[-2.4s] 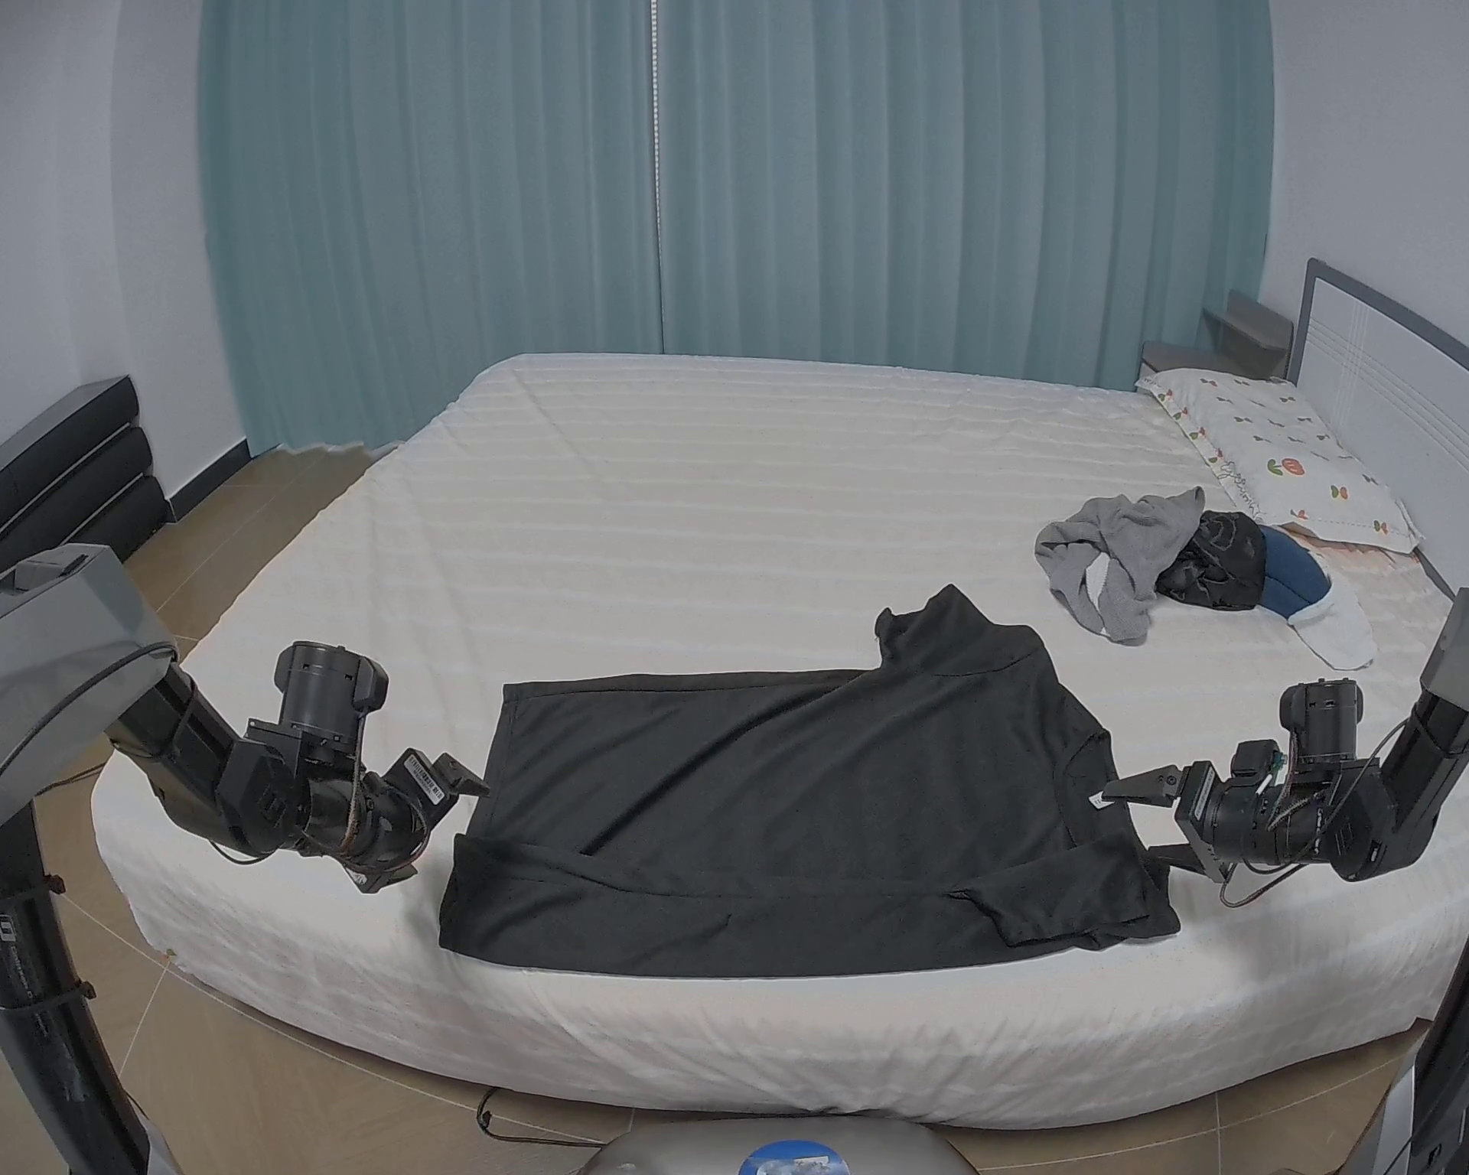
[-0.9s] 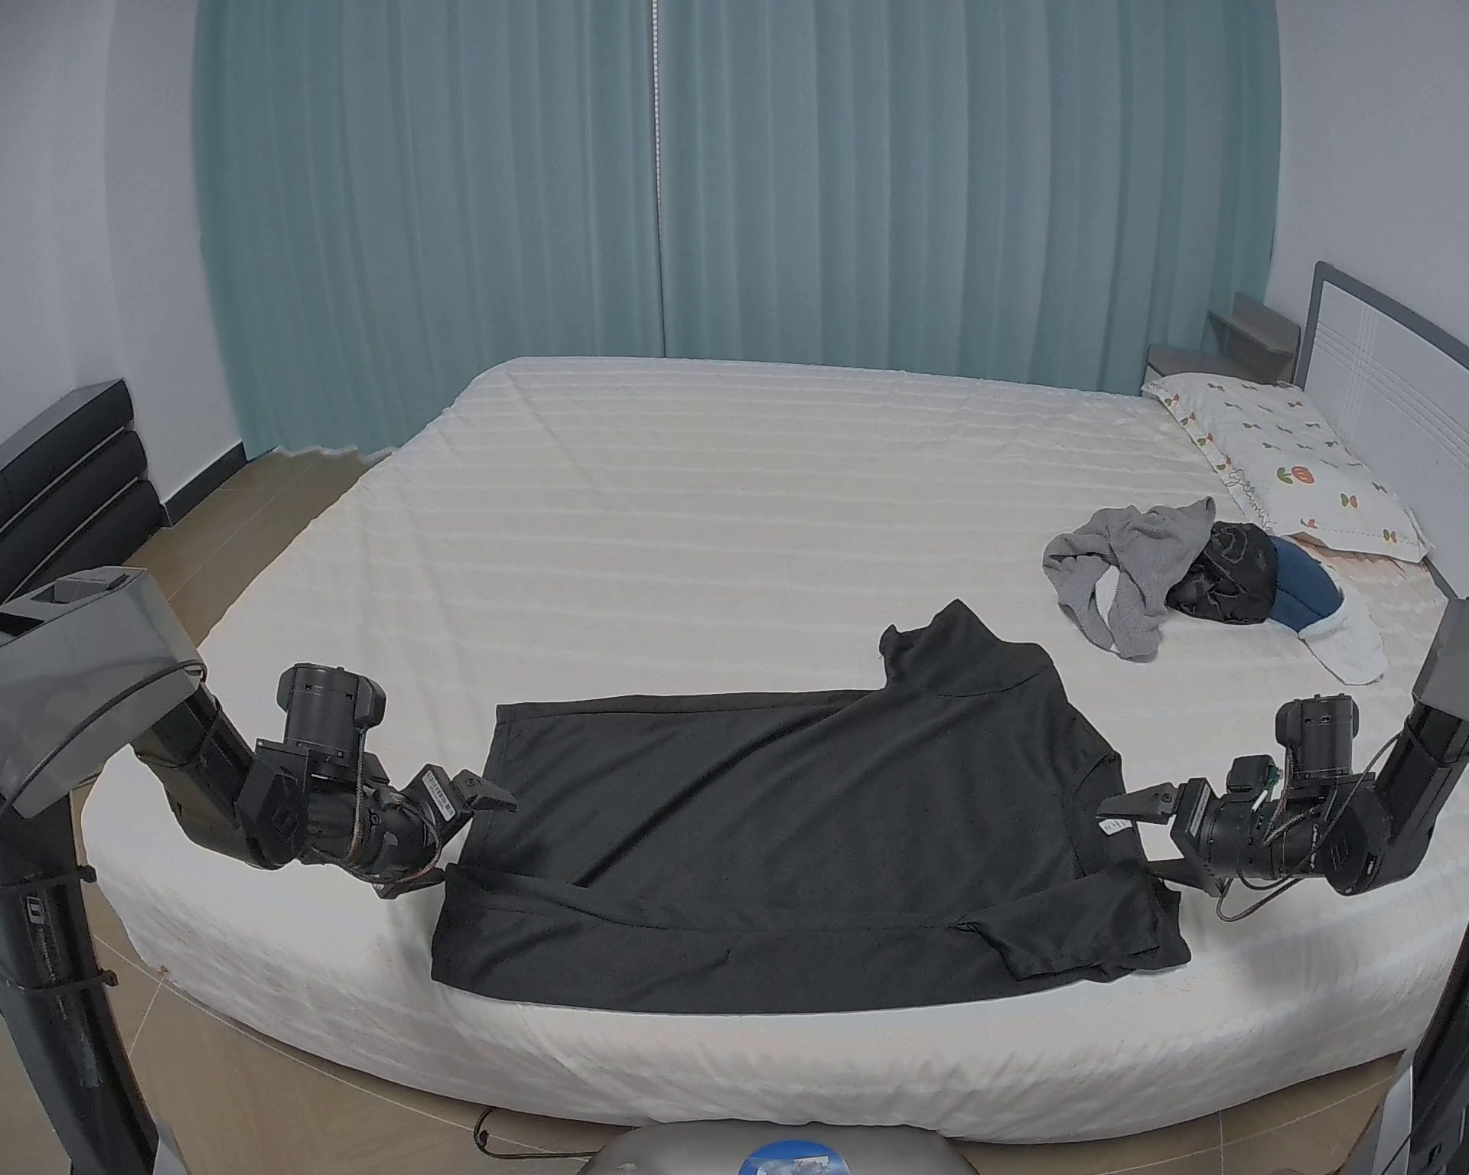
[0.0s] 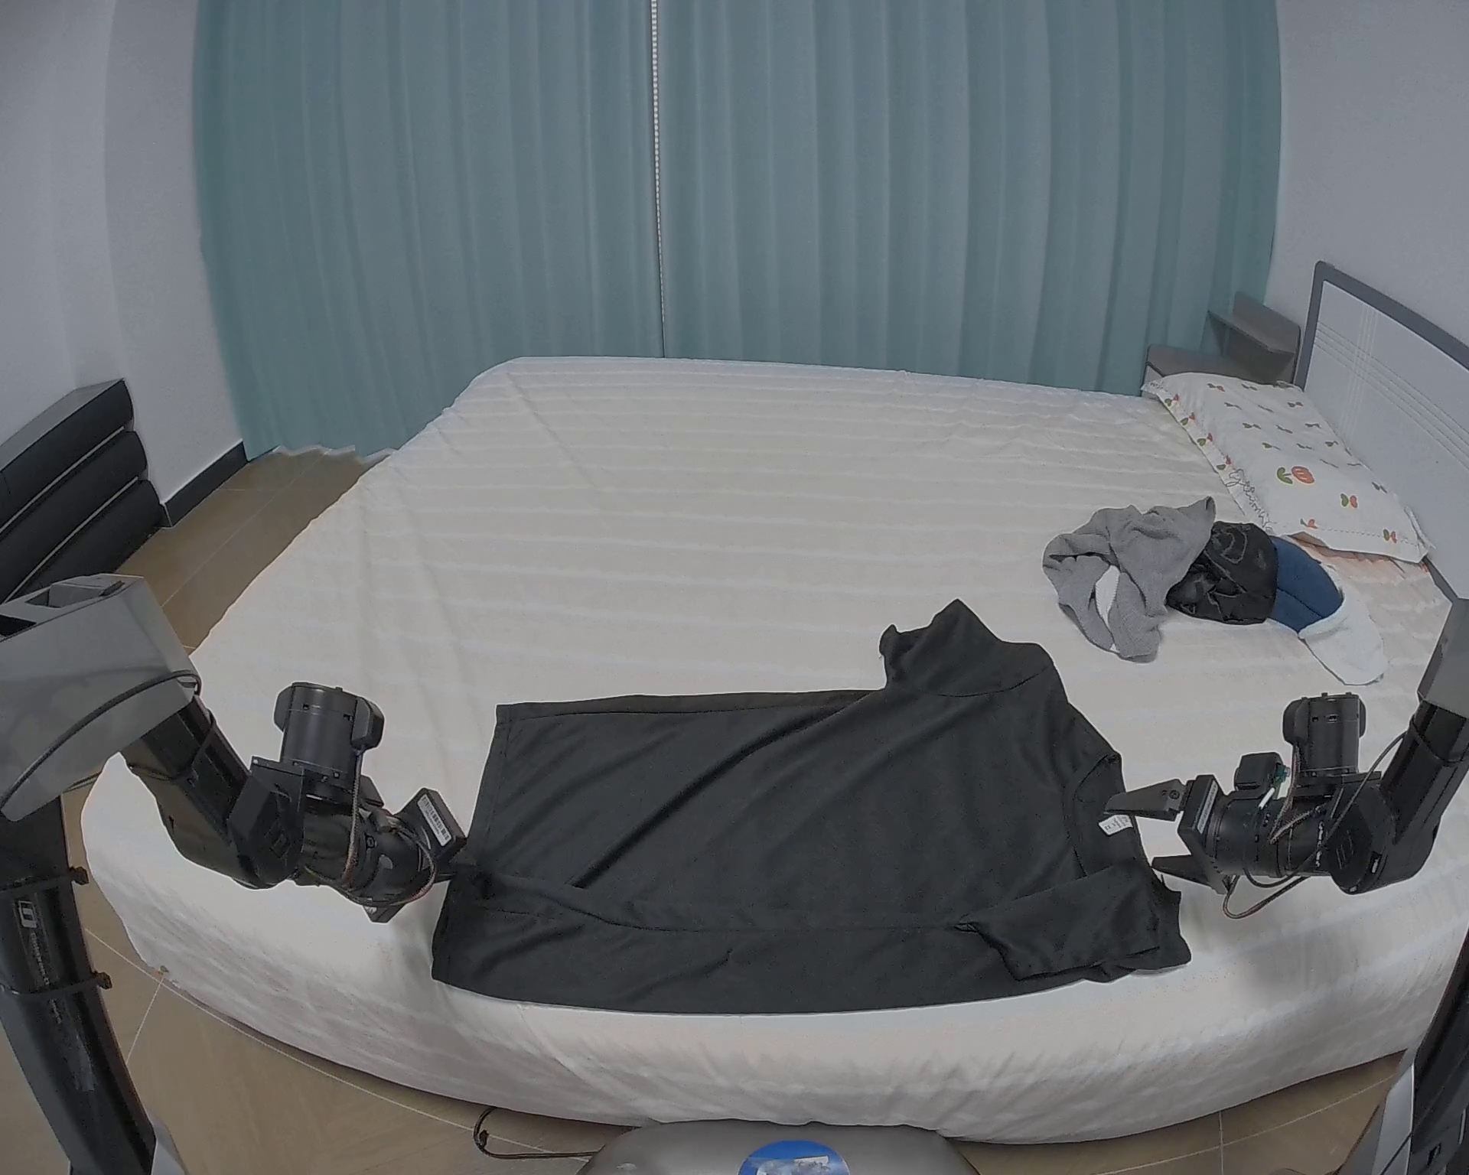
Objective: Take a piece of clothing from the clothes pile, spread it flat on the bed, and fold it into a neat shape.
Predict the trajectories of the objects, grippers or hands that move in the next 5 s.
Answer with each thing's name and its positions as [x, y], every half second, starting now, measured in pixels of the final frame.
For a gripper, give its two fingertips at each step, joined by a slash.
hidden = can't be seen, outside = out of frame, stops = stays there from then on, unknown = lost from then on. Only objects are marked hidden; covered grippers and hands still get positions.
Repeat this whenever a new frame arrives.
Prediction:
robot's left gripper: [466, 866]/[470, 863] [438, 843]/[441, 839] [432, 839]/[436, 834] [433, 840]/[437, 835] [429, 835]/[433, 831] [406, 815]/[410, 810] [380, 796]/[383, 791] [384, 858]/[388, 853] [396, 876]/[401, 871] [421, 847]/[425, 843] [425, 853]/[429, 849]
robot's right gripper: [1115, 797]/[1159, 852] [1106, 797]/[1156, 835] [1083, 832]/[1138, 853] [1108, 861]/[1111, 862] [1135, 847]/[1138, 848] [1187, 842]/[1190, 843] [1225, 826]/[1227, 827] [1228, 851]/[1231, 852] [1230, 874]/[1232, 875] [1185, 838]/[1187, 839] [1170, 815]/[1172, 816]

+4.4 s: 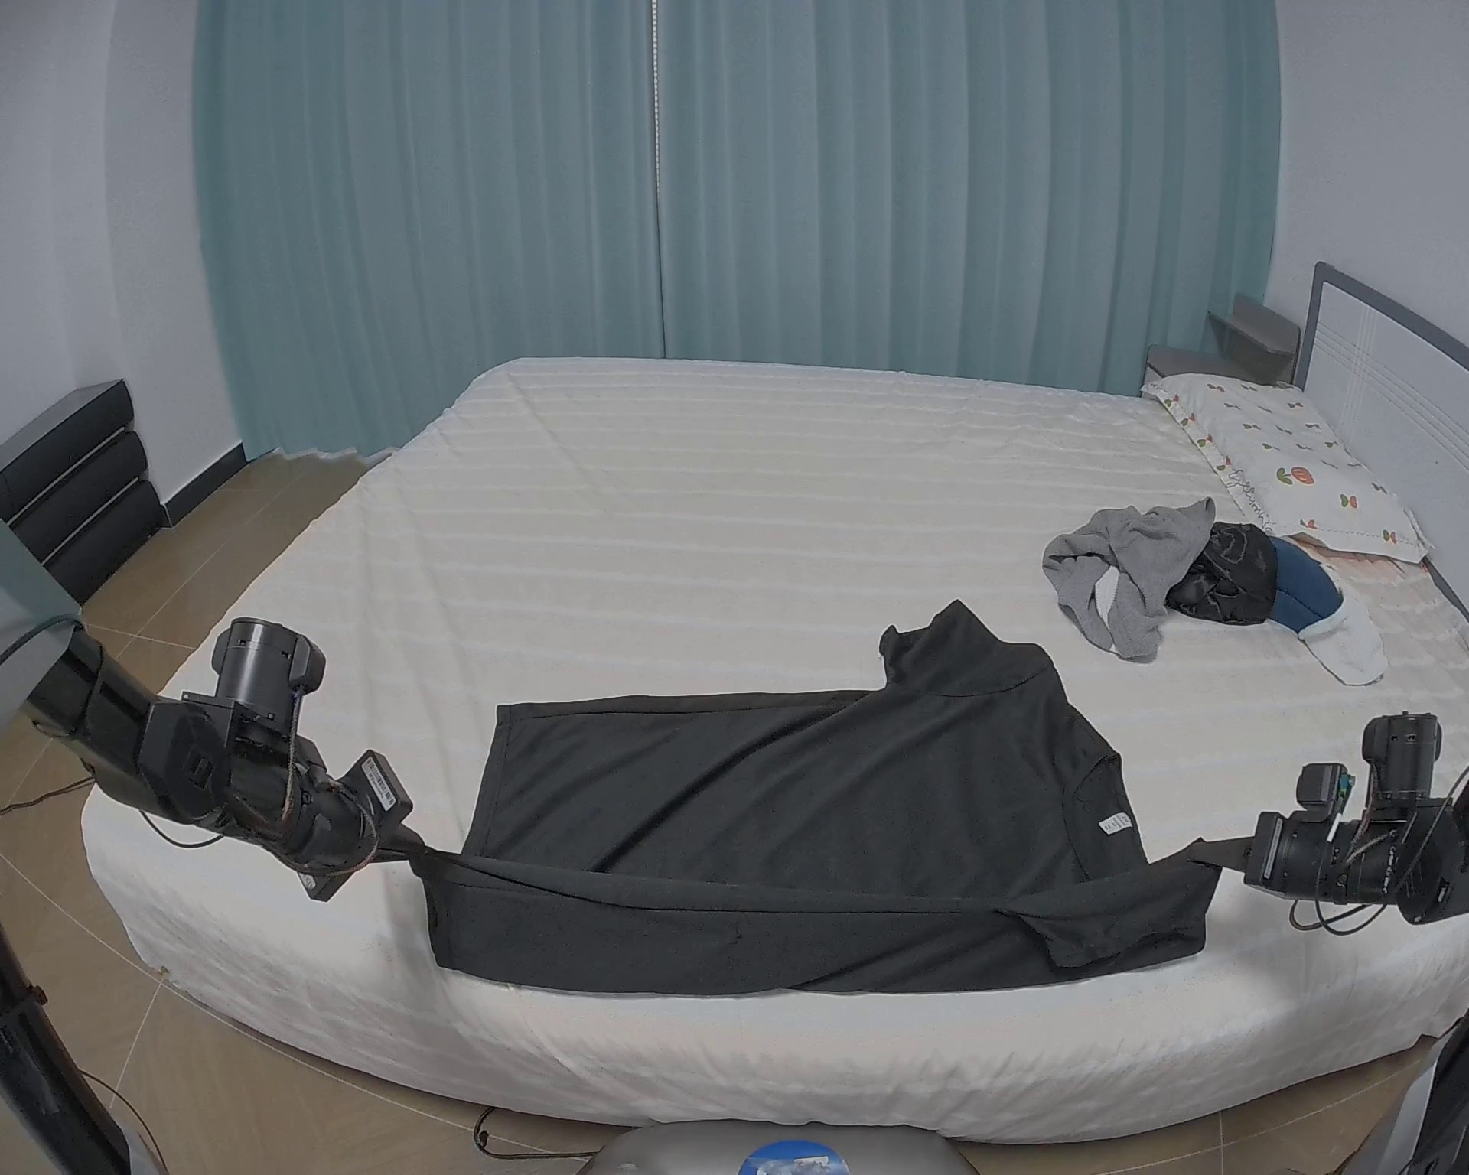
robot's left gripper: [418, 850]/[422, 846] [429, 849]/[433, 845] [401, 840]/[406, 836] [408, 832]/[413, 829] [439, 843]/[443, 839] [446, 848]/[451, 845] [417, 869]/[492, 801] [428, 872]/[489, 787] [424, 889]/[484, 804] stops
robot's right gripper: [1194, 842]/[1196, 843] [1170, 816]/[1173, 817] [1169, 813]/[1171, 814] [1167, 807]/[1170, 809] [1153, 800]/[1156, 801] [1129, 794]/[1133, 796] [1107, 762]/[1156, 806] [1094, 800]/[1137, 876] [1064, 823]/[1110, 898] [1063, 833]/[1110, 906] [1088, 862]/[1092, 868]

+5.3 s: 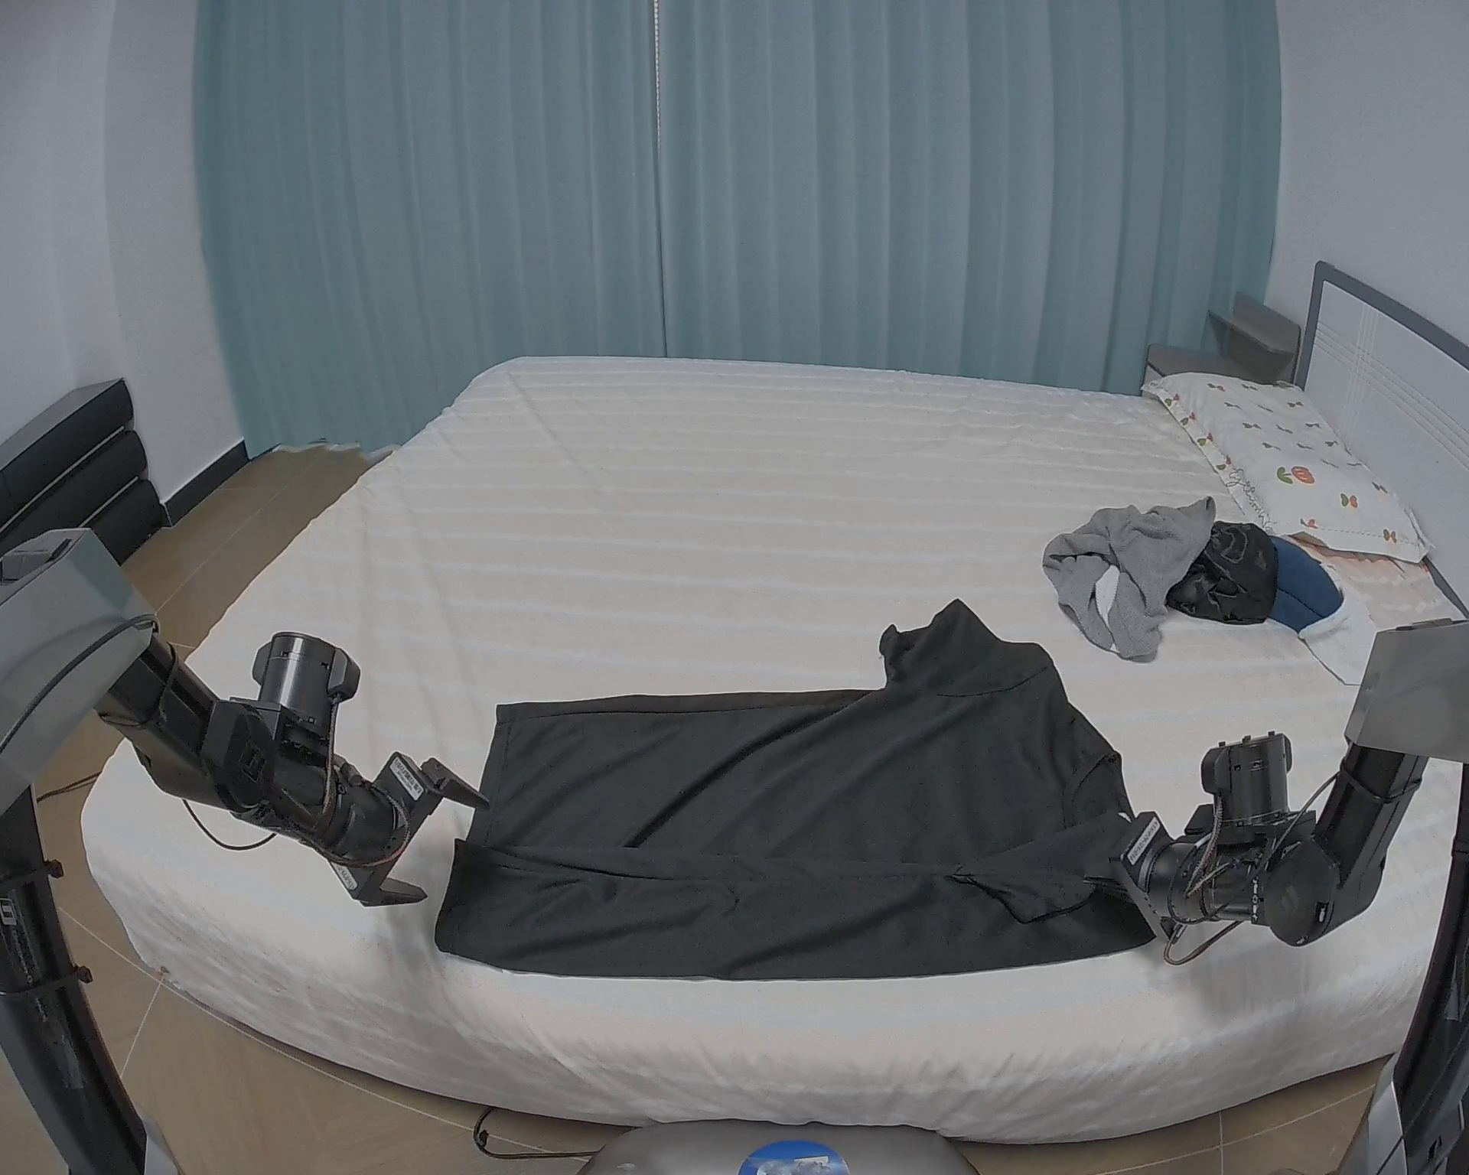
black T-shirt: [826, 819] [826, 819] [826, 819] [826, 819] [826, 824] [826, 849] stops
robot's left gripper: [425, 892]/[485, 808] [424, 895]/[485, 811] [423, 896]/[484, 813] [424, 894]/[484, 811] [426, 891]/[486, 806] [439, 886]/[504, 805] [462, 883]/[518, 826] [463, 867]/[466, 863] stops
robot's right gripper: [1093, 866]/[1096, 869] [1101, 869]/[1103, 873] [1100, 887]/[1116, 912] [1109, 809]/[1158, 884] [1073, 758]/[1123, 832] [1083, 758]/[1129, 831] [1107, 769]/[1159, 832] [1109, 805]/[1162, 847] [1099, 827]/[1147, 860] [1133, 847]/[1136, 849] [1149, 830]/[1152, 833]

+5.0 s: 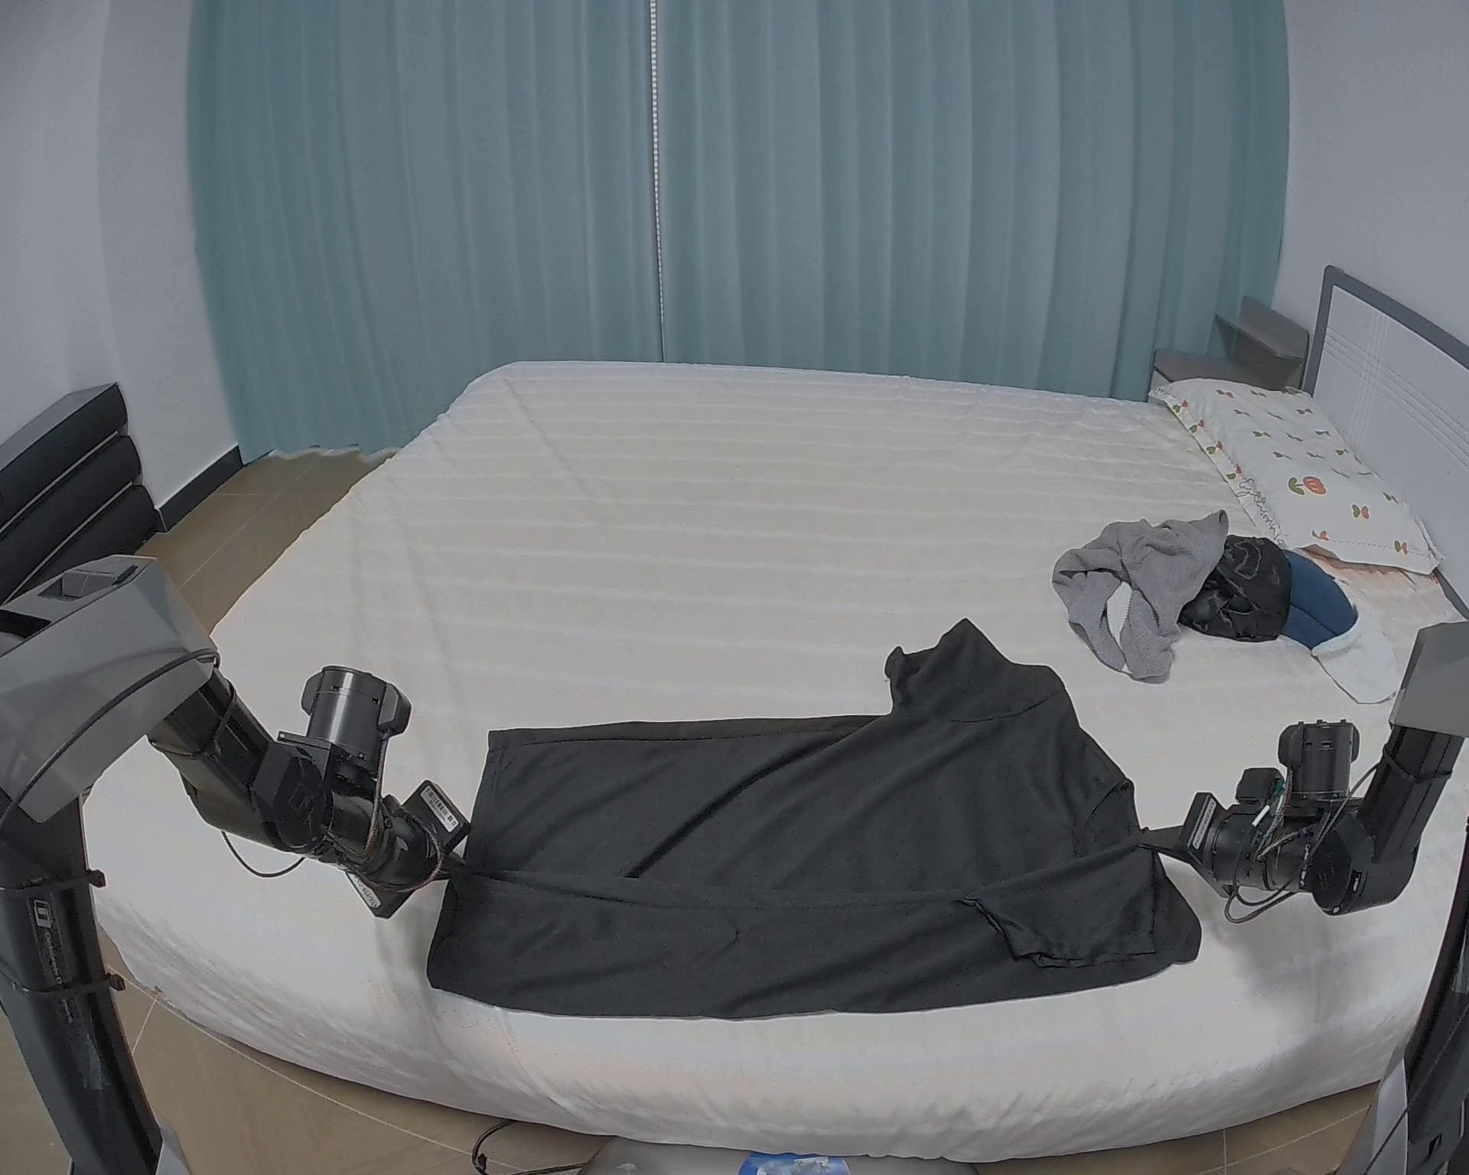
robot's left gripper: [456, 870]/[460, 866] [427, 901]/[490, 835] [419, 897]/[486, 822] [410, 881]/[476, 803] [429, 799]/[493, 721] [466, 753]/[535, 702] [478, 776]/[546, 726] [486, 761]/[518, 738] [485, 739]/[489, 736] [465, 720]/[468, 716] [461, 711]/[464, 708]
robot's right gripper: [1149, 830]/[1152, 833] [1119, 812]/[1166, 857] [1129, 780]/[1166, 842] [1130, 776]/[1167, 839] [1126, 775]/[1160, 843] [1120, 782]/[1151, 851] [1118, 789]/[1147, 859] [1118, 789]/[1147, 859] [1118, 788]/[1147, 857] [1117, 751]/[1151, 818] [1066, 648]/[1112, 711]

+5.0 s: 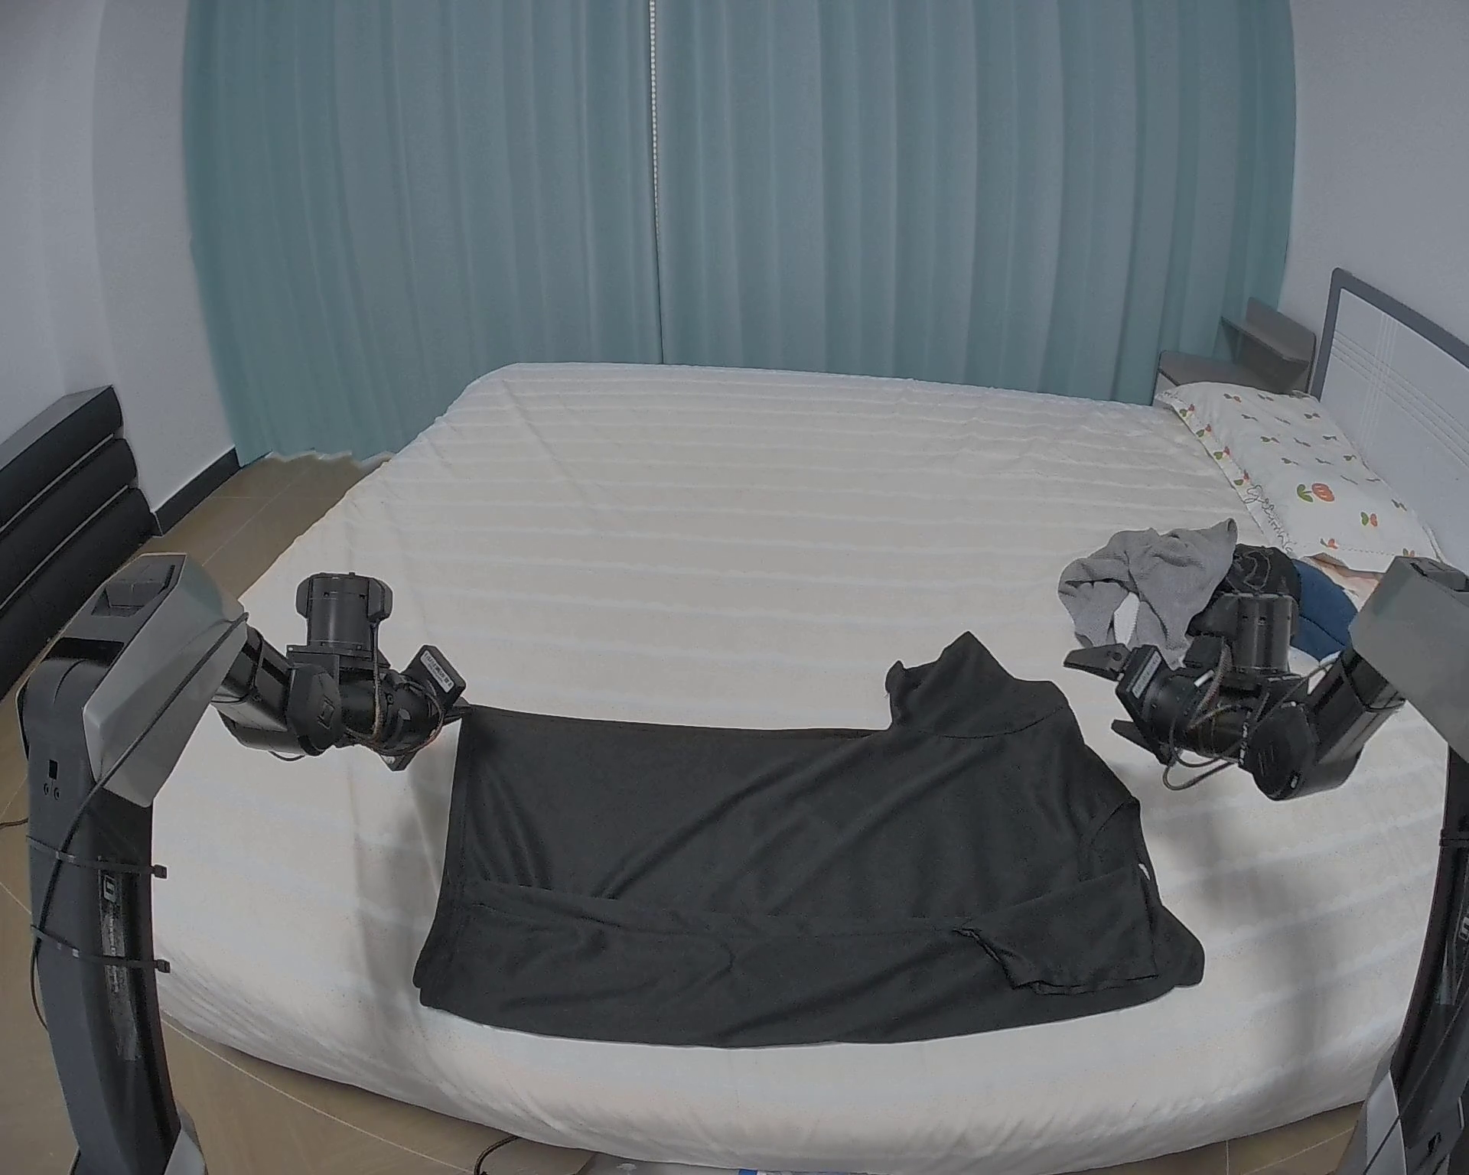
black T-shirt: [815, 863] [815, 863] [815, 863] [813, 861] [809, 856] [806, 851] [806, 856] [806, 863] [808, 872] [810, 895] [815, 904]
robot's left gripper: [461, 711]/[464, 708] [457, 711]/[460, 708] [457, 712]/[460, 708] [455, 708]/[458, 704] [445, 696]/[448, 692] [443, 696]/[446, 692] [442, 701]/[445, 697] [443, 712]/[446, 708] [432, 734]/[435, 730] [425, 788]/[429, 784] [423, 848]/[428, 845]
robot's right gripper: [1066, 648]/[1112, 711] [1018, 635]/[1071, 687] [1033, 669]/[1048, 683] [1058, 655]/[1060, 657] [1092, 638]/[1094, 641] [1096, 642]/[1098, 644] [1093, 656]/[1096, 659] [1098, 667]/[1100, 670] [1107, 686]/[1110, 689] [1119, 749]/[1122, 752] [1128, 807]/[1131, 809]

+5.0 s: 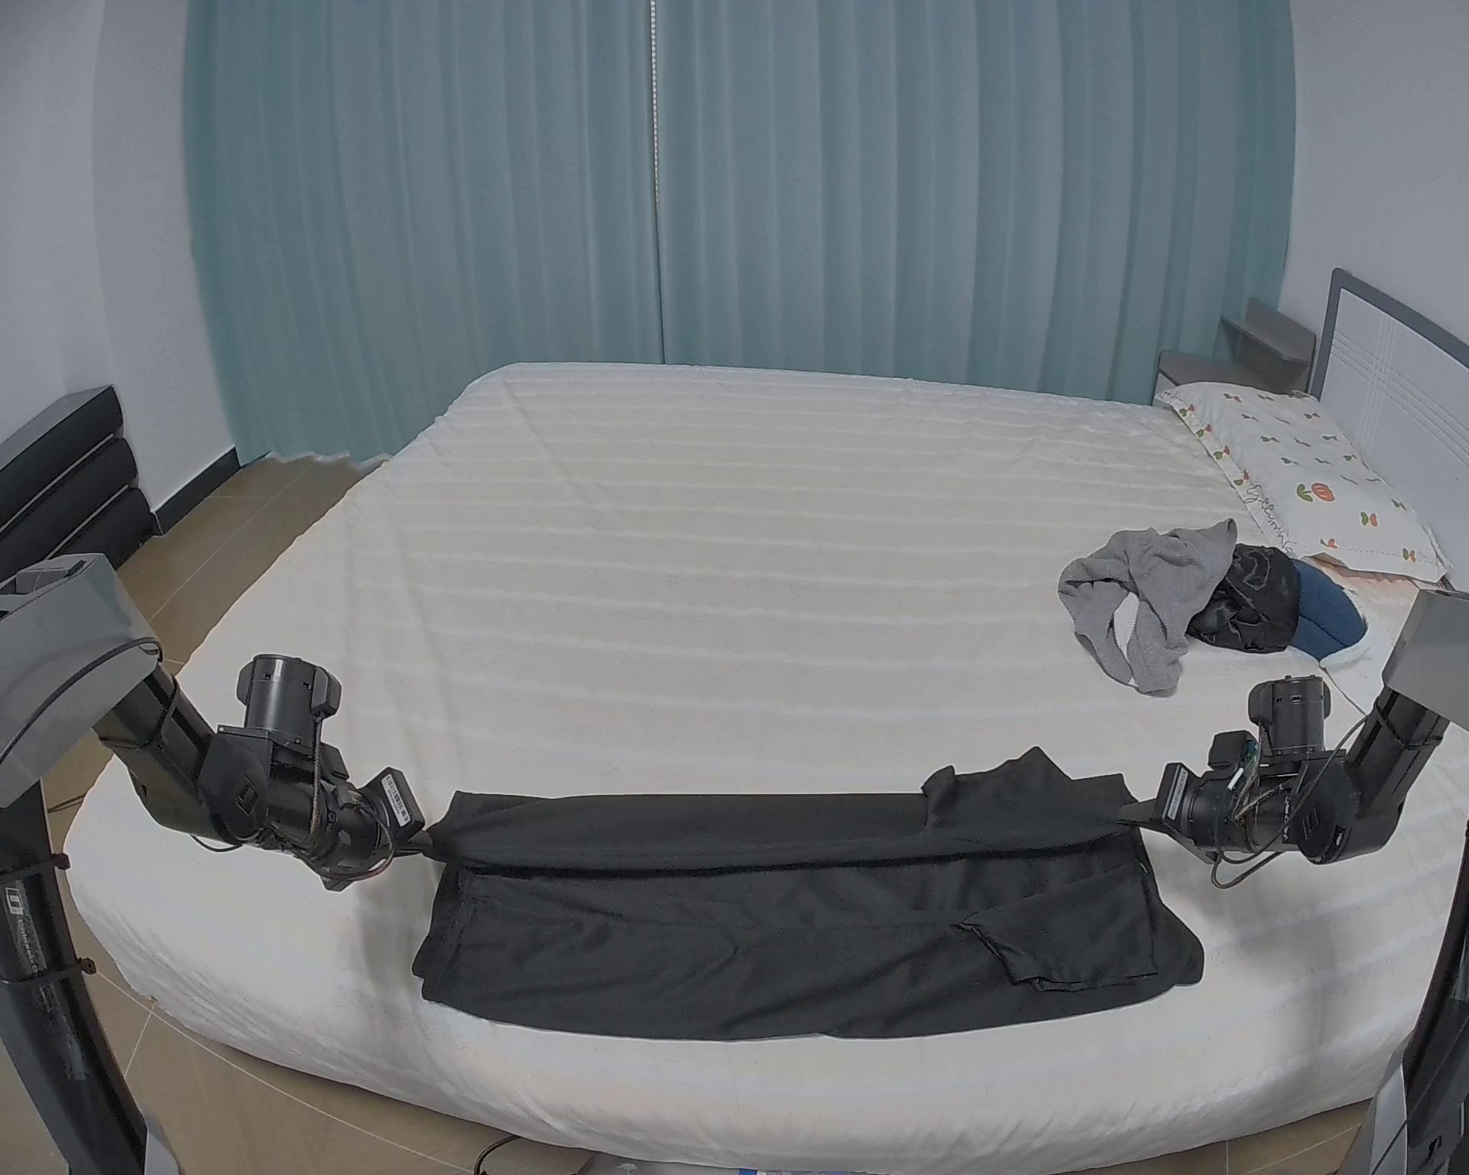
robot's left gripper: [423, 848]/[428, 845] [427, 866]/[432, 863] [412, 892]/[463, 858] [389, 858]/[460, 798] [435, 816]/[502, 753] [458, 806]/[485, 783] [454, 798]/[458, 794] [447, 790]/[450, 787] [445, 791]/[448, 788] [445, 797]/[449, 793] [435, 806]/[456, 784]
robot's right gripper: [1128, 807]/[1131, 809] [1131, 840]/[1134, 841] [1106, 834]/[1143, 856] [1105, 753]/[1152, 804] [1101, 736]/[1138, 799] [1107, 739]/[1143, 803] [1111, 739]/[1147, 802] [1097, 727]/[1135, 789] [1102, 739]/[1128, 779] [1128, 759]/[1130, 762] [1133, 757]/[1137, 763]

